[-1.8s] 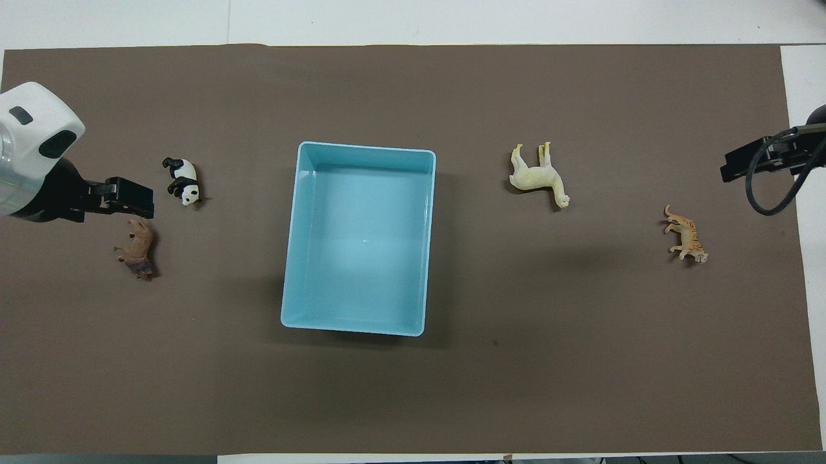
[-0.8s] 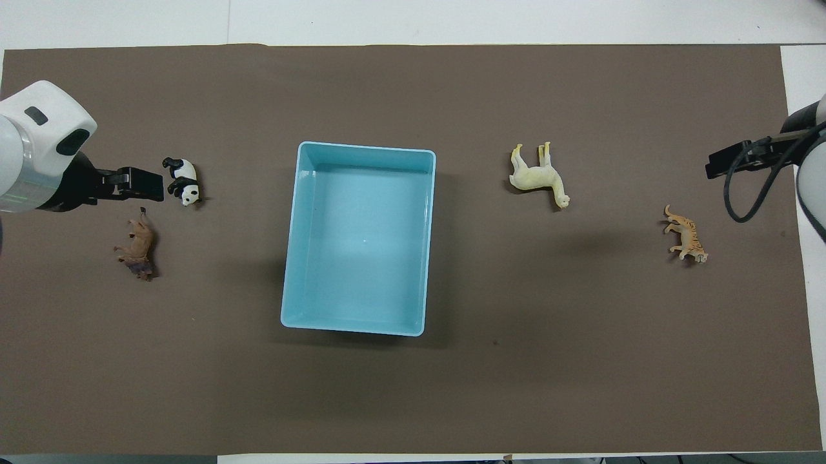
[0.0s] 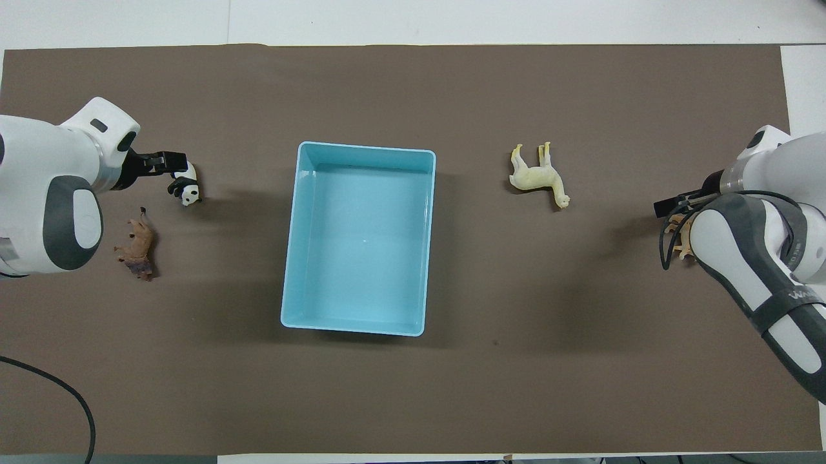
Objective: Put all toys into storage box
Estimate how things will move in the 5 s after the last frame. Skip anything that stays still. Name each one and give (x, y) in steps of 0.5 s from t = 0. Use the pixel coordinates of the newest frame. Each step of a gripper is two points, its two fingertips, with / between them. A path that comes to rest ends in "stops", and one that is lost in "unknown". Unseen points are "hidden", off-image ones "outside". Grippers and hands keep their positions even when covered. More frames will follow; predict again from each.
panda toy: (183, 182) (183, 182) (183, 182) (181, 175) (216, 149) (291, 199) (361, 246) stops
orange tiger toy: (685, 237) (685, 237) (685, 237) (685, 237) (692, 228) (665, 183) (627, 142) (461, 174) (379, 197) stops
robot's left gripper: (179, 164)/(131, 171) (200, 181)/(156, 187) (201, 183)/(162, 189) (196, 182)/(171, 186) (234, 149)/(207, 160) (352, 190)/(324, 204) (335, 189)/(288, 213) (173, 193)/(121, 202) (151, 231)/(105, 233) (145, 239)/(99, 243) (154, 246)/(109, 250)
robot's right gripper: (704, 199)/(659, 209) (713, 221)/(669, 229) (706, 227)/(663, 235) (701, 234)/(669, 238) (702, 226)/(687, 227) (710, 182)/(694, 182) (633, 150)/(615, 146) (454, 167)/(437, 159) (422, 204)/(385, 188) (549, 146)/(496, 133) (593, 152)/(546, 162)

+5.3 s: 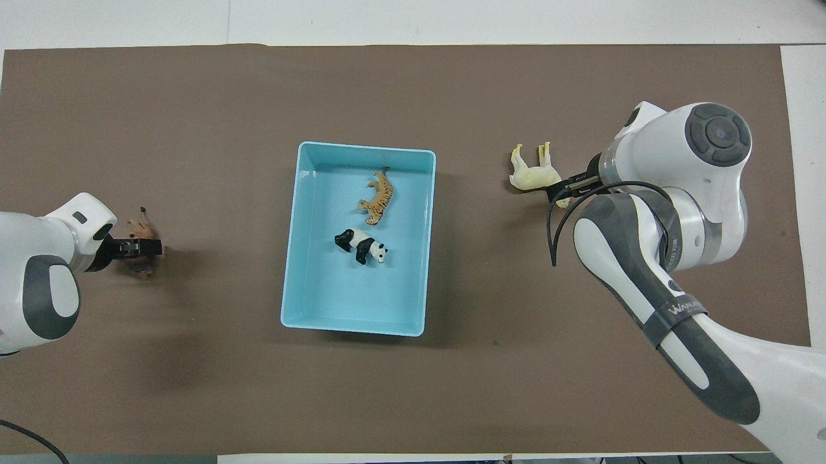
brown lion toy: (141, 247) (140, 243) (150, 225) (204, 200) (309, 197) (339, 212) stops
cream llama toy: (539, 177) (539, 177) (539, 177) (539, 177) (539, 177) (539, 175) (546, 166) (520, 140) (403, 161) (380, 203) (394, 210)
robot's left gripper: (156, 247)/(111, 251) (149, 247)/(119, 249) (144, 232)/(114, 235) (217, 190)/(185, 201) (318, 191)/(288, 208) (346, 207)/(308, 231) (310, 197)/(266, 227) (192, 212)/(134, 233) (161, 227)/(99, 237) (153, 224)/(91, 230) (155, 220)/(92, 224)
robot's right gripper: (600, 179)/(555, 193) (596, 190)/(553, 204) (590, 188)/(547, 202) (582, 190)/(547, 201) (579, 191)/(549, 201) (571, 196)/(560, 199) (581, 192)/(570, 196) (583, 160)/(569, 162) (429, 201)/(414, 202) (424, 210)/(389, 213) (558, 153)/(497, 159)

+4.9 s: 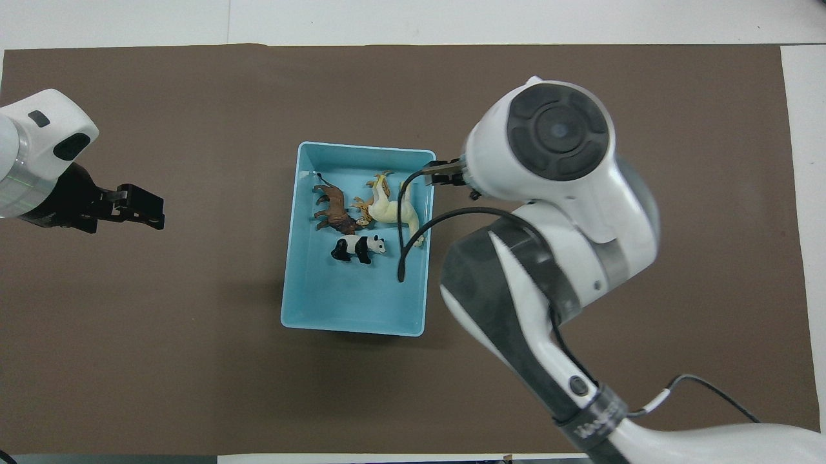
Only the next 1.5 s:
robot's left gripper: (156, 221)/(94, 225) (150, 219)/(86, 223) (147, 215)/(83, 220) (140, 213)/(76, 218)
robot's right gripper: (507, 170)/(448, 175) (718, 148)/(651, 152) (773, 175)/(707, 171) (770, 189)/(705, 185)

